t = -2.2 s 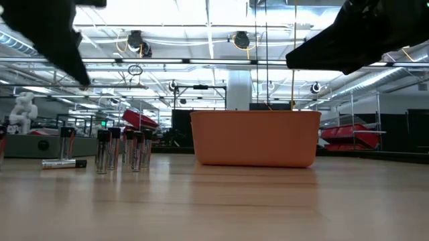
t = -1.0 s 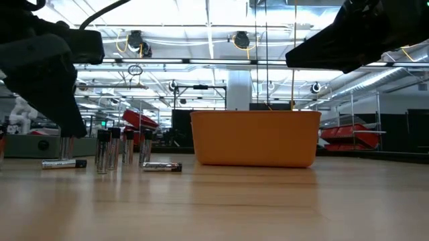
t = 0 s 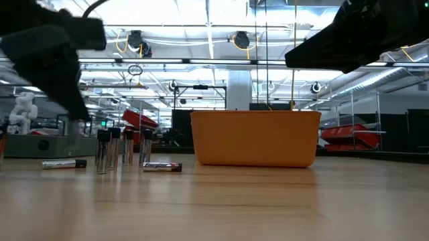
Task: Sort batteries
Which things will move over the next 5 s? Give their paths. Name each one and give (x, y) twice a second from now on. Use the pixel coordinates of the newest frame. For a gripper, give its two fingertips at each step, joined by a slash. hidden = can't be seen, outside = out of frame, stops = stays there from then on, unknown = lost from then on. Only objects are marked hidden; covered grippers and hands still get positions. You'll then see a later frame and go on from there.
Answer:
silver and black battery: (74, 130) (147, 108) (199, 102) (209, 102) hidden hidden hidden hidden hidden hidden hidden
silver and black battery: (100, 147) (100, 147) (100, 147) (100, 147) (100, 147) (100, 147) (102, 147) (109, 145) (132, 137) (188, 118) hidden
robot's left gripper: (90, 120)/(90, 120) (166, 97)/(167, 97) (200, 93)/(202, 92) (211, 98)/(216, 94) (158, 74)/(155, 66) (118, 109)/(113, 109) (104, 144)/(98, 144) (112, 155)/(111, 156) (140, 148)/(140, 149) (197, 109)/(198, 108) (203, 95)/(209, 91)
robot's right gripper: (285, 60)/(286, 64) (281, 62)/(282, 67) (281, 65)/(283, 69) (280, 68)/(282, 72) (282, 72)/(283, 75) (282, 71)/(283, 75) (283, 71)/(284, 75) (283, 71)/(284, 75) (281, 67)/(282, 72) stops

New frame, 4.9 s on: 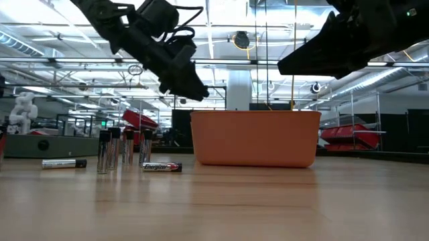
silver and black battery: (128, 147) (128, 147) (132, 146) (138, 143) (143, 140) (187, 112) (202, 93) hidden hidden hidden hidden
robot's left gripper: (202, 99)/(208, 95) (161, 97)/(154, 88) (136, 123)/(126, 123) (138, 145)/(131, 143) (152, 142)/(151, 143) (191, 107)/(191, 107) (217, 87)/(219, 86) (208, 74)/(209, 71) (157, 112)/(153, 106) (149, 143)/(145, 143) (152, 161)/(151, 162)
robot's right gripper: (279, 67)/(280, 71) (280, 71)/(281, 74) (280, 70)/(281, 74) (280, 70)/(281, 74) (276, 72)/(278, 76) (274, 98)/(276, 102) (290, 94)/(291, 101) (299, 94)/(299, 101) (287, 97)/(288, 102) (275, 97)/(276, 101) (276, 98)/(277, 103)

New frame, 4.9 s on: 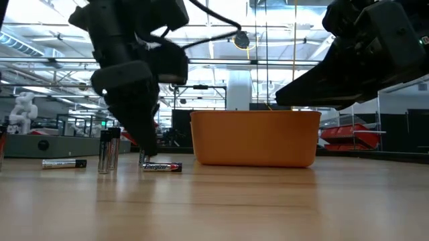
silver and black battery: (103, 152) (104, 152) (116, 164) (121, 172) stops
silver and black battery: (113, 149) (90, 164) (87, 167) stops
silver and black battery: (145, 148) (157, 131) (201, 102) hidden hidden hidden hidden hidden hidden hidden hidden
silver and black battery: (64, 164) (40, 161) hidden hidden hidden hidden hidden hidden hidden (38, 129) (128, 113)
robot's left gripper: (154, 156)/(153, 157) (157, 144)/(156, 145) (212, 92)/(213, 94) (200, 81)/(204, 84) (14, 66)/(5, 47) outside outside outside outside (6, 138)/(6, 138) (127, 122)/(127, 122)
robot's right gripper: (276, 98)/(276, 102) (281, 96)/(281, 102) (291, 90)/(290, 99) (298, 89)/(297, 98) (287, 80)/(286, 84) (275, 37)/(274, 43) (276, 25)/(273, 34) (277, 28)/(274, 37) (277, 29)/(274, 38) (277, 29)/(275, 39) (275, 46)/(274, 54)

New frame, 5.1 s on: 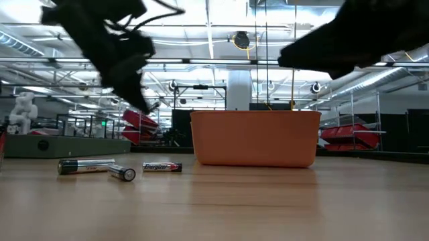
silver and black battery: (150, 109) (193, 70) (206, 75) (214, 88) hidden hidden hidden hidden hidden hidden hidden
silver and black battery: (1, 148) (1, 148) (1, 148) (1, 148) (1, 148) (1, 148) (1, 148) (1, 148) (2, 148) (4, 150) (17, 159)
robot's left gripper: (147, 113)/(147, 113) (192, 74)/(193, 74) (202, 77)/(203, 77) (217, 103)/(217, 103) (219, 115)/(220, 114) (212, 78)/(214, 75) (151, 82)/(147, 74) (53, 71)/(33, 56) (19, 116)/outside (14, 126)/outside (31, 149)/(0, 152)
robot's right gripper: (281, 55)/(279, 62) (278, 61)/(278, 62) (263, 91)/(263, 91) (257, 105)/(257, 105) (258, 107)/(258, 107) (255, 93)/(255, 93) (262, 71)/(262, 71) (272, 56)/(272, 56) (285, 45)/(285, 45) (292, 38)/(292, 38) (295, 36)/(295, 36)

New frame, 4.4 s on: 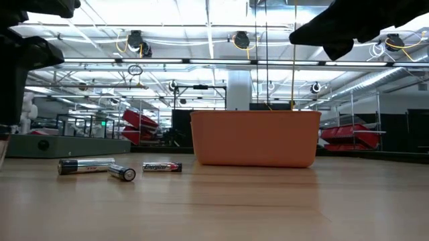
silver and black battery: (86, 167) (87, 167) (87, 167) (91, 167) (98, 166) (104, 166) (111, 165) (113, 165) (111, 165) (114, 165) (115, 165)
silver and black battery: (2, 148) (14, 157) (27, 166) (39, 167) (52, 154) (75, 139) (143, 110) (199, 86) (225, 84) hidden hidden
robot's left gripper: (10, 126)/outside (35, 141)/(3, 144) (25, 186)/outside (43, 189)/(34, 198) (52, 189)/(51, 190) (77, 140)/(77, 141) (170, 118)/(170, 118) (202, 83)/(202, 83) (226, 88)/(227, 88) (217, 82)/(218, 82) (168, 95)/(161, 92)
robot's right gripper: (291, 39)/(291, 39) (294, 37)/(294, 37) (296, 34)/(296, 34) (293, 39)/(293, 39) (290, 48)/(290, 48) (291, 48)/(291, 48) (296, 60)/(296, 60) (313, 81)/(310, 83) (289, 114)/(287, 114) (278, 91)/(277, 91) (277, 68)/(276, 70)

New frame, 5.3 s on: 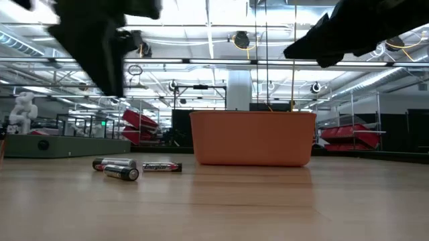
silver and black battery: (1, 147) (1, 147) (1, 147) (14, 153) (36, 163) (41, 163) (74, 145) (168, 110) hidden hidden hidden
robot's left gripper: (123, 98)/(113, 96) (44, 120)/(28, 120) outside outside (15, 169)/(9, 173) (58, 167)/(58, 170) (76, 158)/(76, 159) (179, 107)/(180, 107) (220, 83)/(223, 81) (205, 64)/(203, 54) (146, 123)/(133, 120)
robot's right gripper: (287, 53)/(285, 55) (296, 44)/(293, 47) (302, 41)/(299, 43) (302, 41)/(299, 44) (301, 41)/(298, 44) (301, 41)/(298, 44) (302, 43)/(299, 45) (292, 36)/(289, 38) (284, 58)/(282, 60) (288, 60)/(286, 62) (287, 54)/(285, 56)

